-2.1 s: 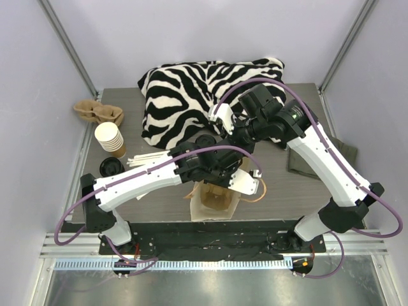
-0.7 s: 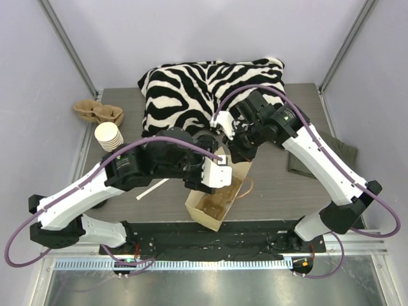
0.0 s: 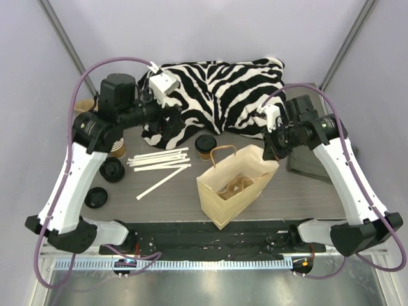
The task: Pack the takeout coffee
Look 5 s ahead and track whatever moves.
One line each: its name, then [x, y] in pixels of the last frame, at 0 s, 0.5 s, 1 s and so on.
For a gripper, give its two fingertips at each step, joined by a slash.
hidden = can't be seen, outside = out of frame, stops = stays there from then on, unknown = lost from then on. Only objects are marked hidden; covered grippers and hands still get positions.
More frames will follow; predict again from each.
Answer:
paper bag with handles: [235, 186] [245, 177] [247, 174] [248, 171] [249, 170] [249, 170] [250, 171] [252, 175] stops
brown pulp cup carrier: [235, 193] [242, 187] hidden hidden hidden hidden hidden [249, 185] stops
brown coffee cup with black lid: [205, 147] [205, 147] [205, 147] [205, 147] [205, 147] [205, 147] [205, 147] [202, 151] [198, 158] [194, 165] [205, 143]
robot's left gripper: [171, 108]/[187, 125] [171, 127]/[190, 133] [196, 131]/[214, 141] [199, 131]/[215, 144] [200, 131]/[215, 144] [201, 135]/[214, 147] [202, 136]/[214, 146] [199, 138]/[211, 149] [194, 143]/[205, 155] [189, 151]/[200, 164] [195, 128]/[202, 148]
robot's right gripper: [264, 158]/[265, 158] [281, 154]/[281, 154] [288, 157]/[288, 157] [290, 157]/[290, 157] [291, 158]/[291, 158] [292, 158]/[292, 158] [291, 158]/[292, 158] [286, 157]/[286, 157] [277, 160]/[293, 153] [271, 147]/[287, 134] [270, 145]/[286, 133]

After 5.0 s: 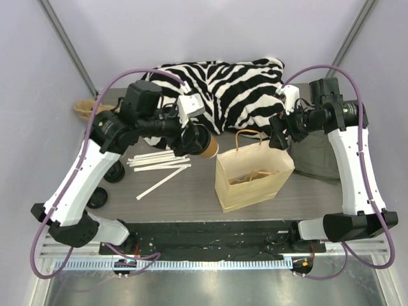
paper bag with handles: [252, 175] [250, 176] [245, 177] [241, 179] [234, 185] [229, 185] [228, 185] [227, 184] [226, 179] [224, 175] [218, 174]
brown pulp cup carrier: [249, 185] [247, 185] [243, 185] [239, 183] [234, 185] [228, 190] [228, 191] [227, 187] [226, 180] [222, 177] [215, 177]
brown coffee cup with black lid: [205, 143] [214, 150] [229, 155] hidden hidden hidden hidden hidden hidden [218, 169] [216, 167]
robot's left gripper: [195, 128]/[202, 148] [208, 133]/[208, 160] [228, 141]/[221, 167] [237, 162]/[224, 183] [237, 170]/[223, 188] [236, 179]/[222, 196] [237, 181]/[222, 197] [231, 179]/[218, 197] [228, 163]/[225, 184] [214, 162]/[215, 185] [212, 160]/[215, 183]
robot's right gripper: [270, 145]/[286, 133] [273, 146]/[277, 143] [266, 141]/[266, 141] [259, 144]/[259, 143] [257, 157]/[257, 157] [245, 150]/[257, 134] [231, 157]/[236, 137] [227, 153]/[227, 153] [233, 154]/[233, 154] [238, 155]/[238, 154] [237, 153]/[237, 153]

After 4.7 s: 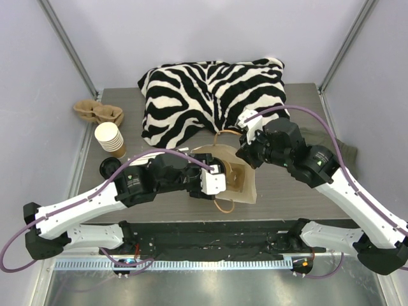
paper bag with handles: [223, 174] [216, 175] [213, 180] [211, 187] [211, 189] [210, 189] [210, 189] [210, 188] [211, 187] [213, 183] [215, 176]
brown pulp cup carrier: [221, 176] [212, 178] [211, 179] [209, 182] [208, 183] [207, 182] [208, 181] [208, 181] [209, 181] hidden hidden
brown coffee cup with black lid: [218, 169] [215, 165] [215, 176] [214, 182] [215, 181] [215, 182] hidden hidden hidden hidden hidden
robot's left gripper: [213, 161]/[215, 184] [210, 157]/[214, 179] [216, 166]/[217, 187] [214, 176]/[212, 197] [213, 176]/[212, 196] [217, 176]/[215, 195] [220, 173]/[219, 192] [222, 172]/[222, 191] [223, 171]/[222, 190] [223, 169]/[222, 187] [224, 163]/[222, 182]
robot's right gripper: [238, 153]/[238, 152] [234, 155]/[234, 155] [232, 156]/[232, 155] [227, 163]/[227, 163] [225, 165]/[225, 165] [223, 166]/[223, 166] [222, 168]/[222, 168] [222, 167]/[223, 167] [222, 168]/[222, 168] [223, 167]/[223, 167] [223, 158]/[223, 157]

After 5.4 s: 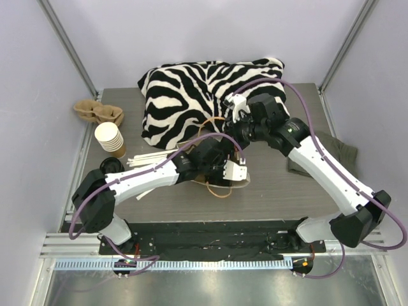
paper bag with handles: [214, 164] [216, 155] [216, 152] [216, 151] [214, 156] [212, 163] [212, 163] [211, 164] [209, 163] [207, 166] [208, 170]
brown pulp cup carrier: hidden hidden hidden hidden hidden hidden [212, 173] [210, 172] [207, 172] [205, 175] [205, 180]
brown coffee cup with black lid: hidden hidden hidden hidden hidden hidden [217, 171] [216, 172] [215, 174] [215, 176] [214, 179]
robot's left gripper: [223, 158]/[222, 176] [223, 151]/[222, 168] [225, 148]/[223, 165] [225, 147]/[223, 163] [222, 151]/[220, 168] [221, 160]/[217, 179] [216, 159]/[214, 179] [215, 160]/[213, 182] [215, 160]/[212, 182] [215, 157]/[211, 181] [214, 152]/[211, 177]
robot's right gripper: [220, 146]/[220, 146] [220, 133]/[220, 133] [221, 129]/[221, 129] [222, 128]/[222, 128] [221, 133]/[221, 133] [223, 141]/[223, 141] [225, 139]/[225, 139] [225, 139]/[225, 139] [225, 137]/[225, 137] [227, 141]/[227, 141] [228, 143]/[228, 143]

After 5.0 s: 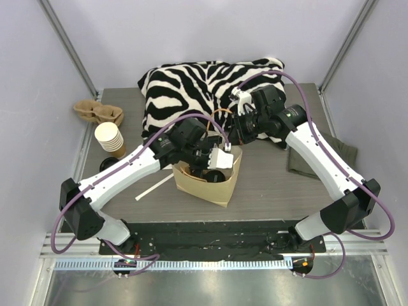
paper bag with handles: [208, 170] [207, 170] [207, 169] [213, 173] [213, 181] [217, 193] [220, 193] stops
brown pulp cup carrier: [205, 180] hidden [206, 180] [213, 179] [214, 184] [216, 195] [219, 190] stops
brown coffee cup with black lid: [214, 179] [215, 179] [216, 178] [222, 180] [222, 187] [225, 196] [229, 192] stops
white wrapped straw: [161, 183] [161, 183] [161, 183] [161, 183] [161, 183] [161, 183] [161, 183] [162, 184] [163, 186] [164, 182] [162, 165]
robot's left gripper: [214, 153]/[210, 178] [215, 132]/[215, 160] [195, 112]/[207, 135] [163, 112]/[180, 124] [149, 167]/[161, 180] [142, 178]/[153, 193] [148, 181]/[158, 194] [156, 179]/[164, 190] [162, 183]/[165, 188] [164, 187]/[164, 187] [164, 179]/[164, 179]
robot's right gripper: [228, 143]/[228, 143] [228, 144]/[228, 143] [228, 145]/[228, 145] [229, 151]/[229, 150] [231, 160]/[231, 160] [232, 170]/[232, 170] [234, 171]/[234, 171] [235, 170]/[236, 170] [236, 173]/[236, 172] [240, 168]/[240, 168] [240, 169]/[240, 169]

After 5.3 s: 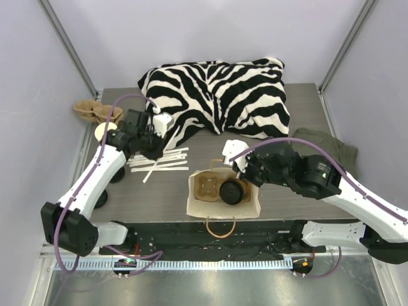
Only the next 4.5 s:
paper bag with handles: [223, 193] [218, 184] [217, 178] [218, 175] stops
brown coffee cup with black lid: [232, 192] [227, 189] [225, 186] [225, 183] stops
white wrapped straw: [161, 154] [172, 118] [187, 119] [199, 127] [210, 130] [221, 144] [221, 156] hidden hidden hidden
robot's left gripper: [162, 155]/[162, 155] [171, 121]/[172, 121] [184, 125]/[184, 125] [198, 136]/[199, 137] [210, 135]/[210, 136] [221, 146]/[221, 146] [214, 162]/[214, 162] [209, 165]/[211, 173] [201, 132]/[209, 149] [150, 99]/[170, 106]
robot's right gripper: [238, 170]/[238, 170] [232, 166]/[233, 166] [228, 158]/[228, 158] [226, 155]/[230, 148] [222, 150]/[234, 131] [241, 150]/[260, 131] [253, 146]/[274, 130] [256, 139]/[279, 125] [253, 129]/[276, 117] [258, 96]/[282, 91]

